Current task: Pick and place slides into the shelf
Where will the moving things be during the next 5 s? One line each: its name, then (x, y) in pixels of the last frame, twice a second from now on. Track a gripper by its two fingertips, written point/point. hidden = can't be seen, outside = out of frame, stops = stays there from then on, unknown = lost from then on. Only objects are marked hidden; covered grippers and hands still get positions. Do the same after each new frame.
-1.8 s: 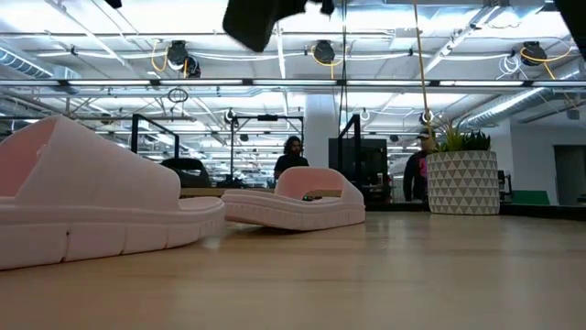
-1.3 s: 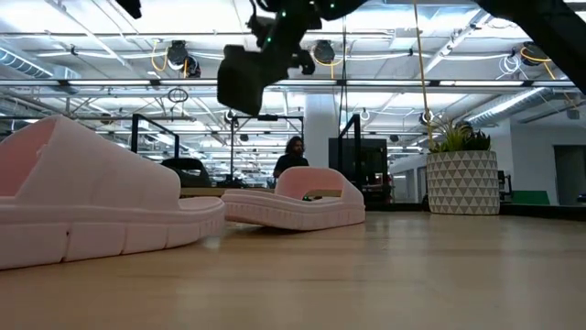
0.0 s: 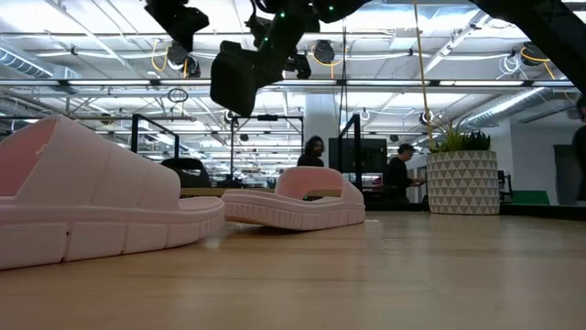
black slide sandal: (234, 80) (238, 105) (243, 139) (244, 151) (241, 158) (239, 165) (229, 172) (227, 172) (220, 173) (214, 174) (212, 174)
robot's left gripper: (180, 43)/(193, 54) (174, 42)/(184, 56) (154, 34)/(166, 50) (160, 38)/(173, 52) (166, 39)/(179, 52) (167, 39)/(181, 52) (168, 38)/(181, 52) (168, 38)/(181, 52) (171, 42)/(183, 54) (171, 41)/(183, 54) (173, 47)/(183, 51)
robot's right gripper: (255, 88)/(255, 88) (258, 111)/(258, 111) (259, 147)/(259, 147) (262, 149)/(262, 149) (259, 155)/(259, 155) (261, 165)/(261, 165) (245, 169)/(249, 169) (236, 170)/(250, 170) (216, 150)/(233, 154) (222, 142)/(237, 145) (258, 75)/(272, 75)

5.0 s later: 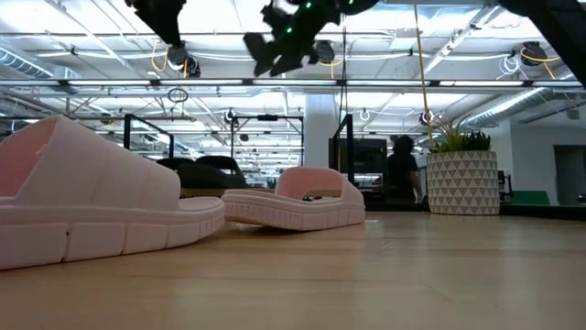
robot's left gripper: (173, 47)/(183, 51) (205, 78)/(206, 83) (217, 117)/(215, 130) (221, 117)/(220, 131) (223, 130)/(221, 144) (224, 132)/(224, 147) (221, 138)/(221, 152) (225, 138)/(225, 152) (228, 137)/(223, 152) (229, 135)/(227, 150) (227, 143)/(225, 158)
robot's right gripper: (258, 75)/(272, 75) (306, 25)/(319, 23) (333, 31)/(344, 27) (329, 58)/(339, 53) stops

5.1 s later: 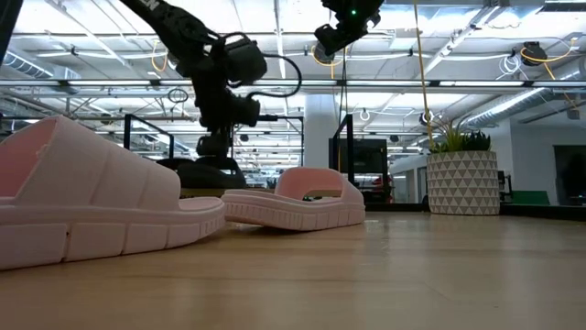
robot's left gripper: (229, 147)/(226, 162) (233, 148)/(231, 163) (233, 159)/(233, 160) (233, 151)/(233, 151) (221, 133)/(220, 138) (219, 143)/(214, 156) (222, 151)/(218, 165) (224, 153)/(221, 164) (223, 165)/(219, 177) (228, 164)/(228, 164) (226, 156)/(226, 157)

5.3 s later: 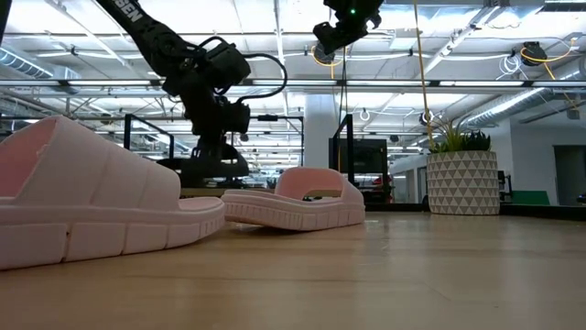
robot's left gripper: (224, 156)/(224, 157) (221, 159)/(221, 162) (220, 160)/(220, 163) (220, 159)/(219, 164) (222, 160)/(221, 166) (219, 161)/(219, 166) (219, 163)/(219, 168) stops

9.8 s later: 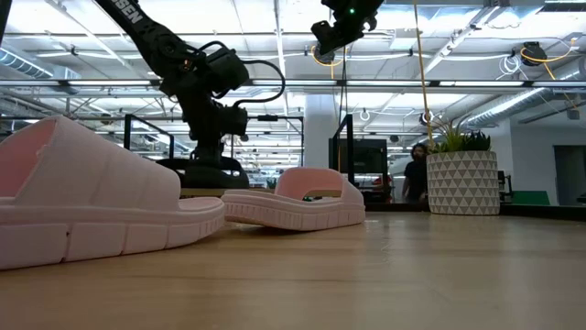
robot's left gripper: (222, 160)/(221, 166) (220, 162)/(220, 167) (220, 161)/(221, 168) (222, 158)/(222, 172) (224, 150)/(223, 166) (224, 93)/(225, 111) outside outside stops
robot's right gripper: (321, 54)/(332, 50) (321, 54)/(332, 50) (321, 54)/(332, 50) (321, 55)/(332, 50) (321, 54)/(332, 50) (321, 55)/(332, 50) (288, 41)/(295, 49) outside/(302, 4) (305, 97)/(307, 103) (310, 148)/(315, 147) (343, 194)/(348, 186)

